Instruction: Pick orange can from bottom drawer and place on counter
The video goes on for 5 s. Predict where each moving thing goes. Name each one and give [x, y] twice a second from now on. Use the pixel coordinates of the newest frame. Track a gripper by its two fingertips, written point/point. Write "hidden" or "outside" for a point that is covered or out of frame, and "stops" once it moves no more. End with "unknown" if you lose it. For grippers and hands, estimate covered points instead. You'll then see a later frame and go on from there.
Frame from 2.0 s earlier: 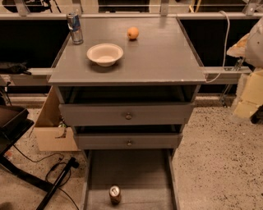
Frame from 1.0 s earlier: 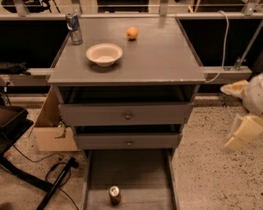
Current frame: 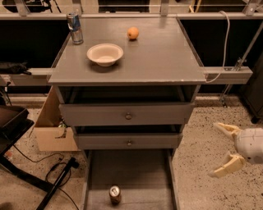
robot gripper: [214, 125]/[210, 175] [212, 128]/[207, 176] [208, 130]/[204, 177] [194, 142]/[191, 186] [180, 155]/[179, 196] [173, 157]/[173, 198] [152, 162]/[155, 201] [138, 168]/[141, 205] [125, 172]/[127, 208] [118, 173]/[120, 208] [114, 174]/[115, 208]

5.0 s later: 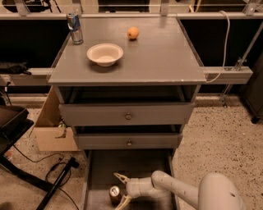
orange can: [115, 195] [115, 194] [115, 193] [115, 193] [124, 193] [136, 194] [149, 190] [162, 169] [166, 162] [178, 149] [199, 121]
robot gripper: [114, 174]/[115, 208] [112, 178]/[113, 203] [111, 182]/[111, 197] [111, 182]/[112, 198] [119, 181]/[120, 198] [132, 180]/[132, 199] [145, 174]/[145, 196] [158, 150]/[156, 171] [163, 142]/[160, 163] [175, 129]/[171, 150] [197, 98]/[192, 119]

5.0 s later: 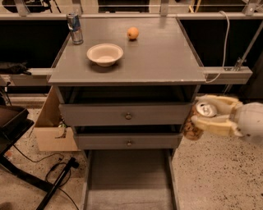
orange can: [199, 121] [209, 83] [211, 71] [201, 46] [187, 12] [172, 12] [164, 19] [168, 36] [169, 44] stops
robot gripper: [197, 98]/[192, 119] [212, 61]/[205, 76] [215, 48]/[208, 62] [206, 26]/[197, 37] [190, 0]/[183, 0] [173, 0]/[167, 1] [162, 2]/[157, 9] [166, 19]/[162, 27] [168, 29]/[163, 38] stops

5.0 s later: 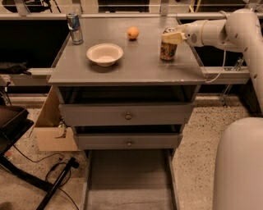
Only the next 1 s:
robot gripper: [167, 29]/[162, 38] [170, 22]/[160, 40] [176, 11]/[162, 36]

